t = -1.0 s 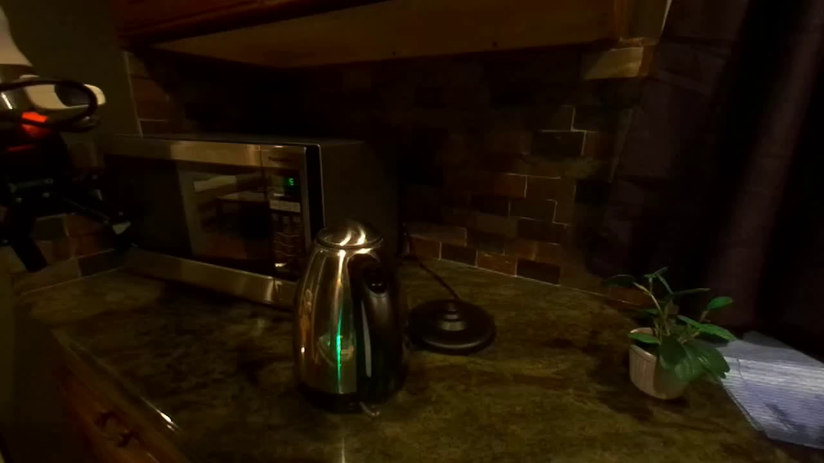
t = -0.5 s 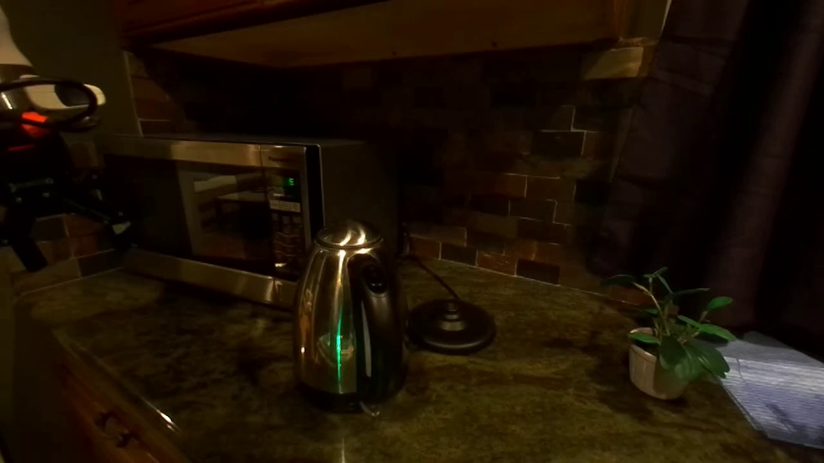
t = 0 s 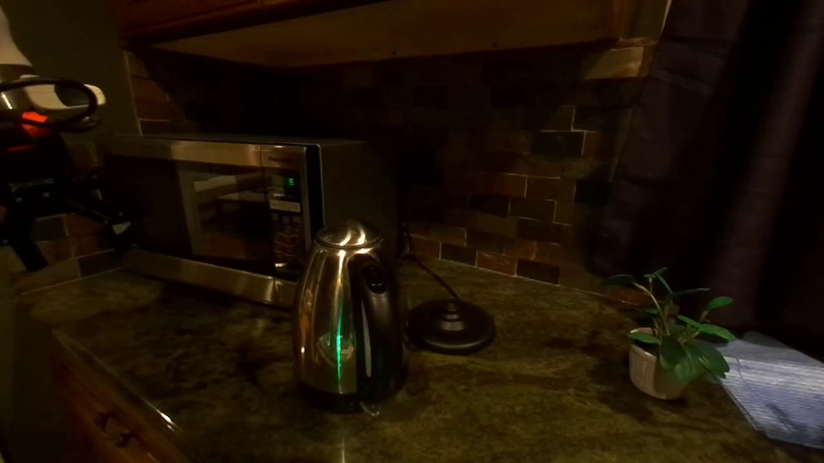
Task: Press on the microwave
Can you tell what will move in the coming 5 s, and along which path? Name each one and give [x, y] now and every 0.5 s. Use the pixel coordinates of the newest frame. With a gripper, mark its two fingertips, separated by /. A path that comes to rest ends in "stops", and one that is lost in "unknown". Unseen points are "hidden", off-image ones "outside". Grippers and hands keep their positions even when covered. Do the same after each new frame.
gripper: [126, 251]/[48, 269] [147, 248]/[76, 264] [224, 257]/[179, 268] [252, 283]/[239, 287] [260, 285]/[260, 285] [272, 279]/[271, 279] [278, 278]/[278, 278] [279, 278]/[278, 278] [261, 292]/[260, 292] [197, 286]/[192, 288] [172, 223]/[139, 225]

